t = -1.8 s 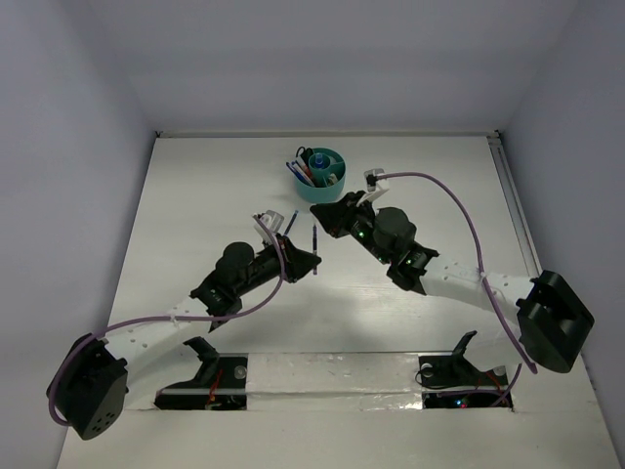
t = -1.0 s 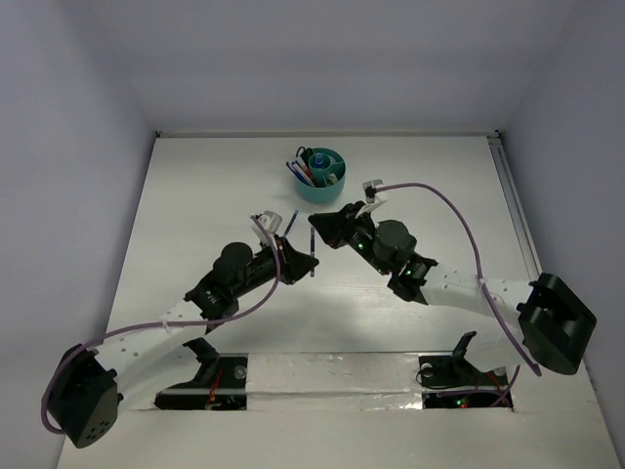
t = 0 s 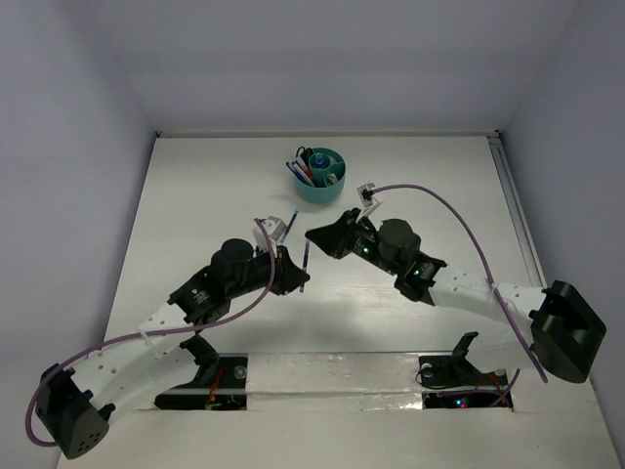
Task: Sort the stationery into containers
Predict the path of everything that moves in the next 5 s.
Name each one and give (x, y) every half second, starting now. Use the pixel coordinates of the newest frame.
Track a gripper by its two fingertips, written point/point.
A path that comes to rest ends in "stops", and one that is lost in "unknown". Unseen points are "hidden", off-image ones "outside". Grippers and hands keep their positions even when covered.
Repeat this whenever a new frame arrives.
purple pen: (304, 267) (297, 272) (289, 276) (286, 253) (286, 229) (290, 231) (296, 234) (296, 233) (296, 234) (304, 222) (311, 180)
clear pen cap: (308, 240) (299, 246) (291, 252) (286, 229) (280, 201) (281, 202) (290, 207) (290, 206) (291, 207) (298, 191) (304, 162)
robot's left gripper: (306, 271)/(307, 272) (297, 283)/(299, 284) (290, 280)/(292, 282) (288, 279)/(290, 280) (289, 225)/(291, 226) (298, 240)/(299, 241) (303, 241)/(304, 242) (302, 239)/(303, 240) (304, 242)/(305, 243) (287, 237)/(304, 248) (251, 238)/(283, 252)
robot's right gripper: (305, 238)/(307, 238) (299, 252)/(300, 251) (289, 252)/(290, 250) (288, 261)/(289, 260) (311, 311)/(318, 303) (308, 246)/(319, 228) (291, 240)/(301, 226) (290, 235)/(296, 226) (287, 225)/(293, 217) (294, 208)/(295, 207) (304, 165)/(305, 165)

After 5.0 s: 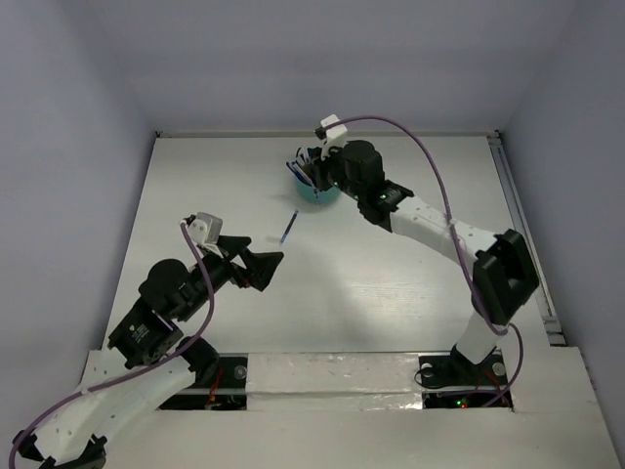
robot's left gripper: (251, 238)/(282, 252) (241, 238)/(274, 251) stops
robot's right gripper: (304, 165)/(305, 164) (296, 155)/(297, 154) (300, 163)/(303, 160) (302, 155)/(319, 143) (290, 208)/(306, 203) (291, 221)/(297, 217) (291, 214)/(295, 199) (293, 236)/(295, 221) (290, 239)/(291, 224) (288, 240)/(289, 226) (285, 239)/(286, 226)

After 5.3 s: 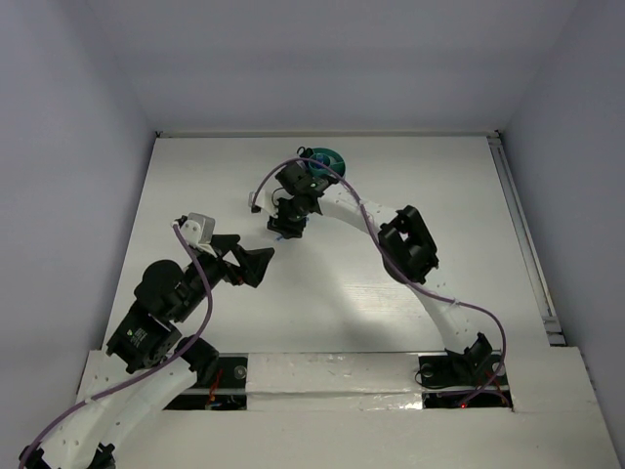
blue pen: (293, 229) (311, 255) (306, 268) (307, 263) (297, 250) (288, 254) (279, 249) (247, 226) (231, 227) (226, 226) (224, 226)
robot's left gripper: (240, 235)/(273, 248) (240, 235)/(273, 248) (250, 248)/(277, 257) (277, 269)/(290, 271) (288, 267)/(297, 268) (293, 261)/(297, 262) (287, 258)/(289, 258) (255, 232)/(257, 232) (239, 233)/(241, 234) (233, 233)/(236, 234) (232, 232)/(235, 233)
robot's right gripper: (285, 239)/(286, 227) (301, 258)/(301, 255) (293, 263)/(293, 263) (296, 247)/(296, 247) (289, 234)/(289, 234) (281, 238)/(281, 238) (276, 242)/(286, 235) (288, 237)/(288, 237) (256, 237)/(269, 224) (258, 243)/(266, 231) (270, 246)/(270, 246)

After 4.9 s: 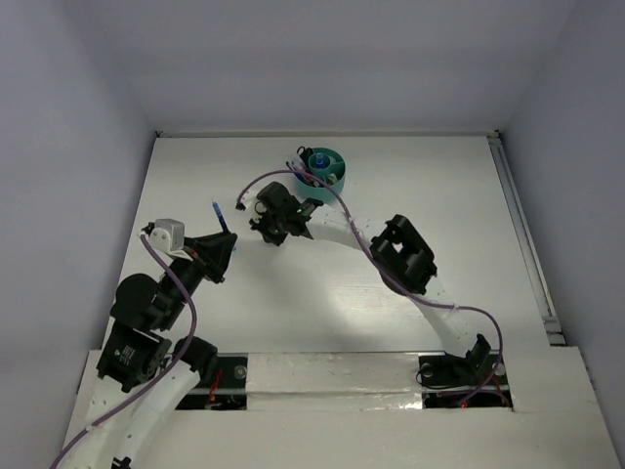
blue pen: (224, 226) (230, 225) (237, 225) (243, 226) stops
clear pen cap: (269, 240) (303, 265) (300, 254) (302, 254) hidden hidden hidden hidden hidden hidden hidden
robot's left gripper: (232, 232)/(234, 233) (237, 232)/(239, 232) (243, 232)/(246, 233) (249, 233)/(251, 234) stops
robot's right gripper: (266, 241)/(266, 241) (304, 270)/(304, 270) (296, 247)/(296, 247) (300, 246)/(300, 246) (322, 268)/(323, 268) (320, 275)/(333, 265) (299, 296)/(312, 285) (307, 289)/(323, 280) (310, 270)/(328, 263) (319, 261)/(325, 259) (320, 258)/(326, 256)

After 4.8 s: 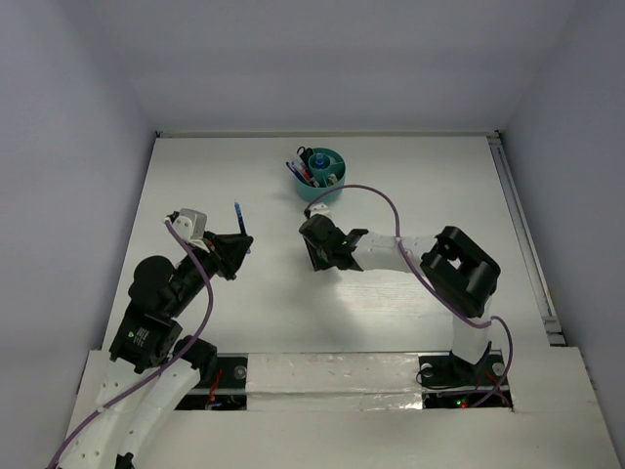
blue pen: (242, 228) (250, 228) (264, 232) (274, 236) (275, 237) (275, 237) (275, 237) (274, 237) (273, 238) (275, 242) (278, 246)
clear pen cap: hidden hidden (318, 240) (293, 212) (279, 198) (271, 198) (269, 201) (269, 202) (270, 207) (272, 213) (279, 218)
robot's left gripper: (248, 235)/(250, 236) (251, 235)/(253, 236) (273, 241)/(274, 242) (281, 245)/(282, 246) (281, 246)/(283, 247) (281, 246)/(283, 247) (280, 247)/(282, 248) (280, 247)/(281, 248) (278, 246)/(280, 247) (279, 252)/(281, 252) (281, 254)/(282, 254)
robot's right gripper: (318, 260)/(326, 257) (324, 256)/(324, 256) (322, 240)/(322, 240) (290, 196)/(290, 196) (278, 179)/(278, 178) (268, 185)/(268, 185) (267, 187)/(267, 187) (267, 188)/(267, 187) (267, 194)/(267, 193) (270, 204)/(270, 204) (273, 211)/(273, 210)

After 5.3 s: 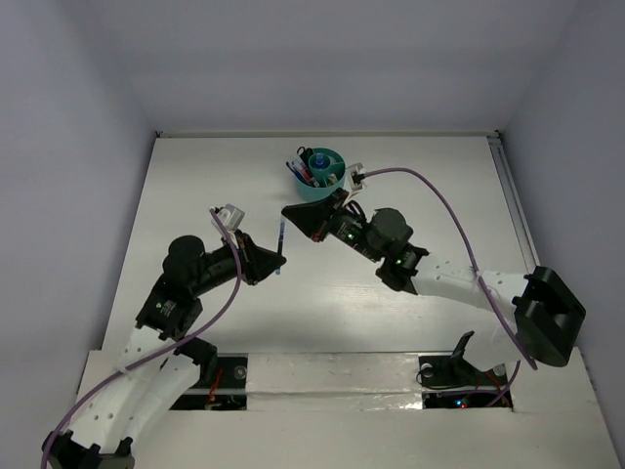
blue pen: (280, 247) (283, 252) (282, 258) (273, 241) (268, 230) (282, 256) (286, 253) (284, 254) (282, 255) (282, 255) (309, 200)
clear pen cap: (283, 220) (287, 226) (277, 234) (258, 222) (245, 214) (263, 236) (269, 233) (265, 235) (262, 236) (261, 236) (297, 175)
robot's left gripper: (282, 254)/(283, 255) (285, 260)/(286, 260) (285, 263)/(287, 263) (278, 245)/(279, 246) (281, 235)/(282, 236) (293, 267)/(294, 268) (297, 263)/(298, 265) (296, 264)/(297, 265) (296, 264)/(297, 266) (296, 265)/(297, 266) (283, 248)/(300, 273)
robot's right gripper: (282, 213)/(282, 213) (286, 221)/(286, 221) (278, 226)/(278, 225) (281, 258)/(281, 258) (310, 256)/(315, 251) (290, 237)/(293, 222) (276, 256)/(277, 246) (273, 254)/(273, 248) (270, 254)/(269, 248) (268, 248)/(267, 247) (301, 184)/(302, 183)

